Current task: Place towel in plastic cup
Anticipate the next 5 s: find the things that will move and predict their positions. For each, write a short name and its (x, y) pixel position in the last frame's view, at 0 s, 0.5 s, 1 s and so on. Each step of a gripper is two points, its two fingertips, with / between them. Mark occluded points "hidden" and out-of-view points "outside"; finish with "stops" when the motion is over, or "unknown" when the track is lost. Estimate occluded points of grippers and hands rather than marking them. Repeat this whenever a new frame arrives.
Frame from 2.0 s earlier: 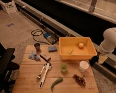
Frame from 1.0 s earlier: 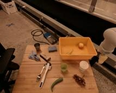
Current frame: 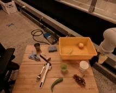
robot's right gripper: (100, 63)/(98, 52) (93, 59)/(91, 46) (80, 55)/(75, 43) (79, 55)/(74, 42) (73, 54)/(68, 41) (59, 55)/(53, 44) (47, 58)/(39, 48) (46, 58)/(38, 49) (48, 56)/(40, 48) (41, 56)/(33, 49) (40, 57)/(32, 51)

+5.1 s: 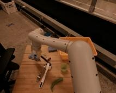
blue-grey towel: (34, 56) (34, 56) (34, 56) (34, 56) (34, 57) (33, 57) (33, 57) (38, 54) (45, 54) (52, 57) (58, 63)
robot's right gripper: (40, 58)/(32, 52) (39, 59)/(32, 53) (41, 59)/(34, 52) (39, 59)/(33, 52) (38, 60)/(32, 54) (36, 59)/(34, 57) (35, 57)/(35, 56) (39, 53)/(38, 52) (48, 54)/(47, 53) (54, 58)/(54, 57) (60, 64)/(59, 63)

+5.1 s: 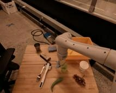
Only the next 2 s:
blue-grey towel: (59, 64) (63, 68) (62, 67) (69, 66) (72, 66)
robot's right gripper: (62, 66)/(61, 64) (64, 71)/(63, 66) (65, 71)/(61, 61) (66, 71)/(63, 60) (67, 67)/(63, 56)

